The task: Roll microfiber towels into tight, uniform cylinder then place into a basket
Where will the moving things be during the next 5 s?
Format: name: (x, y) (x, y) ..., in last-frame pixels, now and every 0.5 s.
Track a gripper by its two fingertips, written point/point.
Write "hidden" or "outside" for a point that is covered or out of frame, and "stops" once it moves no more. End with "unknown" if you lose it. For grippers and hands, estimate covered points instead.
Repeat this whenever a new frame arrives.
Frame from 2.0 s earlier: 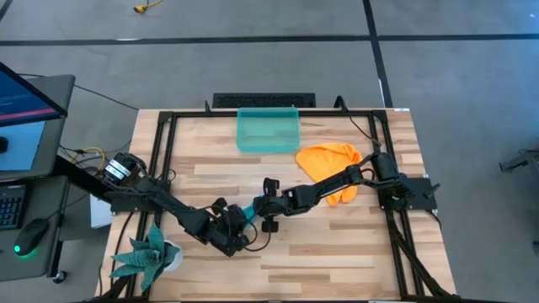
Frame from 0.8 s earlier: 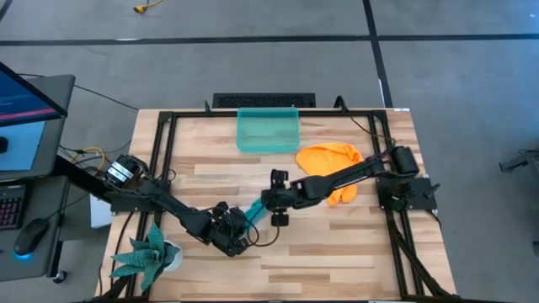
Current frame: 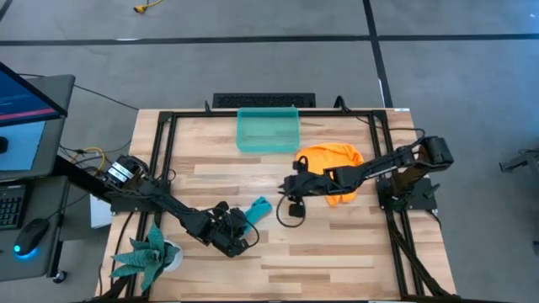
teal microfiber towel: (252, 213) (252, 213) (252, 214) (252, 216) (254, 212) (257, 169) (266, 134) (269, 141) (271, 145) stops
robot's left gripper: (242, 226)/(243, 228) (242, 225)/(243, 228) (242, 225)/(243, 228) (242, 223)/(243, 226) (227, 213)/(228, 216) stops
robot's right gripper: (277, 192)/(278, 187) (262, 206)/(259, 193) (259, 217)/(255, 204) (262, 217)/(261, 214) (266, 210)/(265, 208) (265, 173)/(265, 172) (276, 129)/(277, 128) (276, 142)/(277, 141) (279, 145)/(280, 144) (280, 149)/(281, 146) (283, 155)/(285, 147)

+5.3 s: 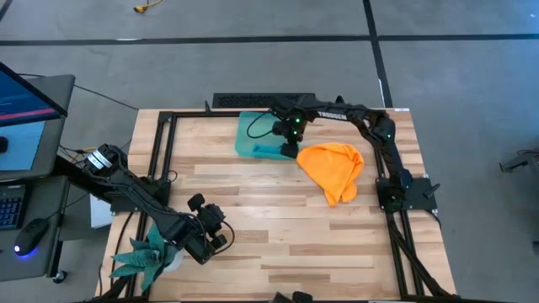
orange microfiber towel: (333, 170) (333, 170) (333, 170) (333, 170) (333, 170) (333, 170) (332, 176) (331, 193) (330, 209) stops
robot's left gripper: (223, 214)/(225, 216) (223, 213)/(225, 216) (227, 206)/(229, 209) (239, 191)/(240, 194) (257, 168)/(261, 175) (258, 162)/(263, 169) (256, 164)/(261, 171) (257, 163)/(261, 171) (264, 184)/(266, 193) (272, 184)/(273, 193) (300, 193)/(300, 202)
robot's right gripper: (286, 156)/(288, 147) (293, 150)/(295, 141) (311, 171)/(315, 162) (317, 189)/(321, 179) (312, 185)/(317, 176) (301, 178)/(306, 170) (303, 171)/(307, 166) (311, 201)/(311, 200) (321, 241)/(321, 240) (319, 230)/(319, 227) (319, 230)/(319, 227)

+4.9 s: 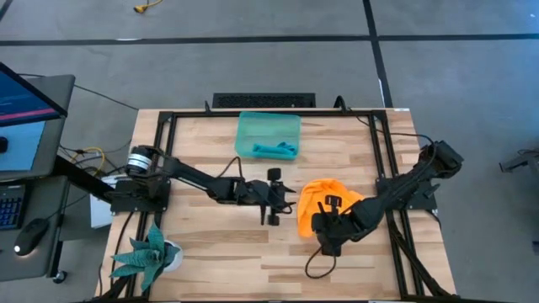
orange microfiber towel: (328, 210) (325, 210) (323, 211) (312, 211) (283, 209) (279, 209) (281, 208) stops
robot's left gripper: (296, 192)/(296, 201) (305, 216)/(303, 225) (308, 230)/(305, 239) (281, 228)/(279, 236) (241, 196)/(241, 204) (258, 198)/(257, 205) (258, 208)/(256, 216) (264, 204)/(264, 213) (247, 198)/(248, 206) (237, 190)/(242, 196) (234, 195)/(239, 199)
robot's right gripper: (318, 228)/(319, 225) (310, 234)/(310, 230) (307, 227)/(307, 224) (309, 228)/(309, 225) (312, 221)/(312, 218) (312, 220)/(312, 217) (314, 223)/(314, 219) (299, 214)/(299, 211) (294, 209)/(294, 206) stops

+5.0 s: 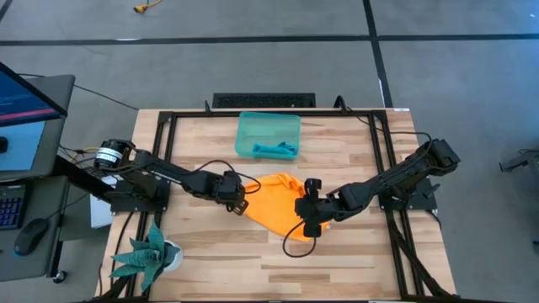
orange microfiber towel: (285, 207) (285, 207) (285, 207) (286, 208) (286, 210) (287, 211) (289, 211) (293, 210) (294, 211) (293, 214) (292, 216)
robot's left gripper: (234, 195)/(239, 199) (236, 199)/(240, 204) (241, 203)/(241, 203) (240, 205)/(240, 205) (248, 205)/(248, 206) (249, 206)/(249, 206) (247, 206)/(247, 206) (246, 208)/(246, 208) (245, 208)/(246, 208) (247, 203)/(247, 204) (249, 199)/(250, 199)
robot's right gripper: (297, 208)/(297, 205) (296, 208)/(296, 205) (295, 205)/(295, 202) (292, 206)/(292, 202) (281, 207)/(282, 198) (267, 200)/(267, 191) (273, 187)/(274, 181) (292, 176)/(294, 171) (299, 180)/(300, 178) (310, 194)/(310, 194) (320, 225)/(320, 223)

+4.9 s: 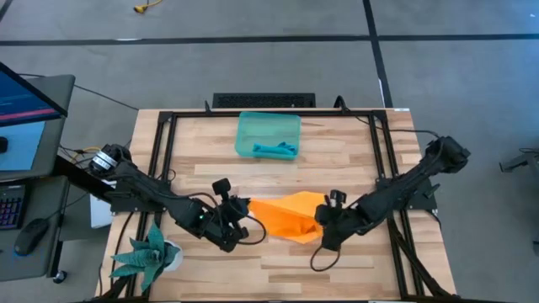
robot's right gripper: (320, 222)/(321, 221) (316, 218)/(316, 217) (312, 215)/(312, 212) (309, 209)/(310, 204) (312, 213)/(313, 207) (314, 217)/(314, 211) (315, 220)/(315, 210) (311, 210)/(312, 201) (313, 207)/(313, 199) stops

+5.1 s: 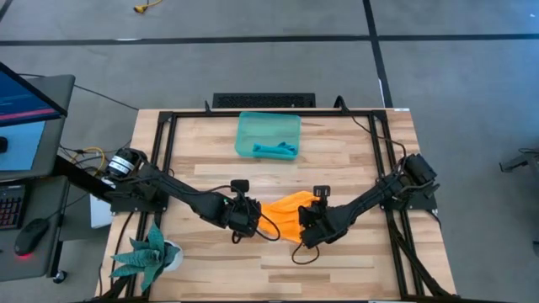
orange microfiber towel: (291, 215) (286, 212) (280, 204) (285, 190) (283, 175) (284, 183) (295, 209) (294, 247) (285, 248) (282, 238) (280, 226)
robot's left gripper: (254, 204)/(254, 204) (248, 198)/(247, 198) (239, 177)/(239, 177) (239, 144)/(239, 144) (239, 121)/(239, 121) (258, 167)/(258, 168) (257, 183)/(257, 183) (239, 239)/(239, 239) (232, 221)/(232, 221) (238, 185)/(238, 185) (240, 189)/(240, 189)
robot's right gripper: (312, 204)/(312, 203) (317, 195)/(317, 194) (315, 188)/(315, 187) (337, 167)/(337, 167) (329, 171)/(330, 171) (333, 172)/(333, 172) (339, 198)/(339, 198) (347, 243)/(347, 243) (343, 229)/(343, 229) (334, 199)/(334, 199) (324, 201)/(325, 201)

